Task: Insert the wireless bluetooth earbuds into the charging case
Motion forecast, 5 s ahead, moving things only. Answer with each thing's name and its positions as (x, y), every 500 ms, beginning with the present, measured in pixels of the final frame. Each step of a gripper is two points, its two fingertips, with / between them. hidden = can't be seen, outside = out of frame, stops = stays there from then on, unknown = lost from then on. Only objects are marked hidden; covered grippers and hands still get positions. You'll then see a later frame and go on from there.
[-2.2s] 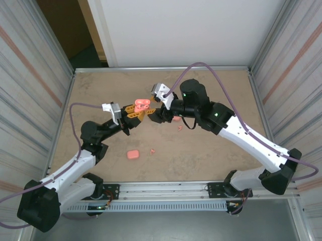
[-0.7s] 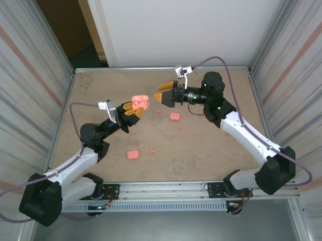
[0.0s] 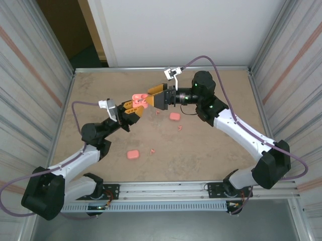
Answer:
pink charging case: (140, 101) (141, 101) (141, 101) (142, 101) (143, 102) (143, 103) (141, 104) (138, 105) (131, 104) (125, 103) (123, 104)
robot's left gripper: (141, 104)/(142, 107) (142, 104)/(143, 107) (143, 103)/(144, 107) (143, 103)/(144, 107) (143, 103)/(144, 107) (144, 104)/(145, 107) (142, 105)/(143, 108) (138, 106)/(140, 108) (123, 104)/(125, 104) (120, 104)/(122, 103) (123, 105)/(125, 104)
robot's right gripper: (147, 99)/(148, 92) (144, 101)/(146, 94) (144, 102)/(145, 95) (144, 103)/(145, 95) (146, 103)/(147, 94) (147, 104)/(148, 95) (153, 109)/(158, 100) (166, 113)/(175, 107) (169, 119)/(180, 116) (169, 121)/(180, 119) (171, 123)/(183, 122)

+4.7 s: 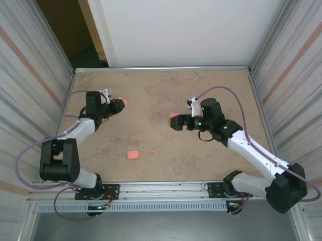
pink charging case: (122, 102) (125, 105) (127, 108) (130, 110) stops
robot's left gripper: (122, 104)/(124, 103) (124, 107)/(126, 106) (125, 110)/(127, 108) (124, 112)/(129, 109) (120, 111)/(127, 107) (112, 105)/(121, 101) (107, 104)/(117, 100) (99, 107)/(111, 104) (91, 113)/(106, 110) (88, 117)/(105, 114) (87, 117)/(104, 115)
robot's right gripper: (170, 121)/(181, 120) (172, 124)/(184, 122) (173, 124)/(186, 123) (174, 124)/(187, 123) (175, 124)/(188, 123) (176, 124)/(190, 123) (175, 123)/(189, 122) (175, 123)/(189, 121) (169, 126)/(182, 119) (157, 134)/(166, 119) (146, 141)/(152, 124)

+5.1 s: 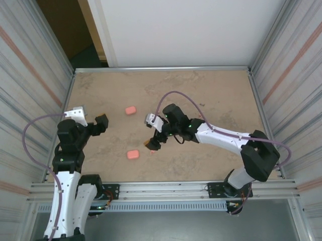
pink charging case: (133, 155) (133, 155) (133, 155) (133, 155) (132, 155) (134, 149) (143, 129) (152, 116) (158, 111) (159, 110) (160, 108)
robot's left gripper: (87, 117)/(104, 115) (87, 119)/(105, 117) (86, 119)/(104, 117) (86, 120)/(104, 117) (85, 119)/(104, 117) (86, 119)/(104, 116) (96, 108)/(112, 109) (116, 109)/(126, 111) (139, 109)/(146, 114) (151, 110)/(156, 114) (156, 109)/(159, 112)
robot's right gripper: (145, 143)/(150, 126) (142, 148)/(144, 131) (136, 160)/(135, 143) (134, 162)/(133, 148) (135, 160)/(135, 151) (135, 153)/(135, 146) (143, 134)/(144, 126) (155, 120)/(157, 112) (160, 115)/(163, 107) (160, 114)/(164, 106) (161, 113)/(164, 105)

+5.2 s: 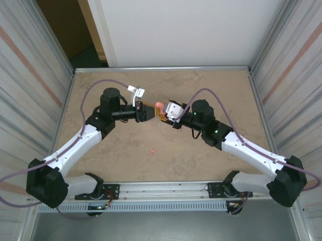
pink charging case: (160, 108) (160, 107) (160, 107) (160, 106) (160, 106) (160, 105) (156, 104) (155, 104) stops
robot's right gripper: (161, 113)/(164, 105) (161, 113)/(164, 105) (161, 111)/(165, 103) (160, 112)/(164, 104) (161, 112)/(165, 103) (165, 117)/(174, 99) (168, 118)/(176, 101) (163, 109)/(171, 94) (161, 106)/(170, 91) (160, 103)/(169, 89) (160, 102)/(169, 89)

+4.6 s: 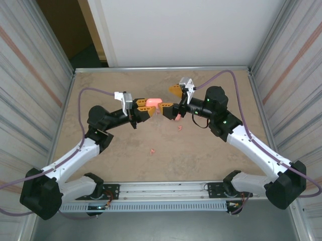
pink charging case: (154, 104) (153, 103) (153, 102) (154, 104) (149, 104) (142, 106) (140, 109) (139, 112) stops
robot's left gripper: (154, 105)/(155, 108) (154, 104)/(155, 107) (153, 103)/(154, 107) (155, 107)/(156, 111) (149, 107)/(151, 110) (141, 109)/(143, 113) (139, 113)/(141, 116) stops
robot's right gripper: (160, 103)/(169, 89) (160, 102)/(169, 89) (160, 101)/(169, 88) (161, 96)/(171, 84) (167, 97)/(179, 84) (172, 103)/(186, 94) (166, 109)/(177, 105) (160, 108)/(169, 106) (154, 107)/(161, 106) (152, 111)/(158, 110) (154, 113)/(158, 112)

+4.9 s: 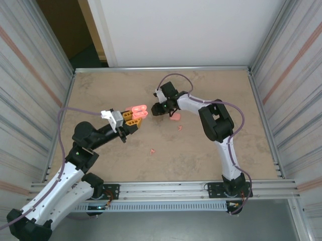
pink charging case: (140, 112) (140, 112) (139, 112) (142, 111) (146, 110) stops
pink earbud: hidden hidden hidden hidden (163, 101) (157, 104) (150, 106) (146, 106) (145, 108) (149, 110) (150, 110)
robot's left gripper: (139, 115)/(141, 119) (139, 115)/(141, 119) (139, 115)/(141, 118) (141, 115)/(144, 118) (145, 113)/(147, 116) stops
robot's right gripper: (153, 113)/(158, 111) (156, 113)/(158, 112) (158, 113)/(159, 113) (162, 105)/(163, 104) (165, 99)/(166, 98) (159, 103)/(161, 101) (151, 104)/(153, 102) (147, 105)/(149, 103) (146, 110)/(147, 107) (146, 113)/(150, 105) (158, 102)/(169, 89)

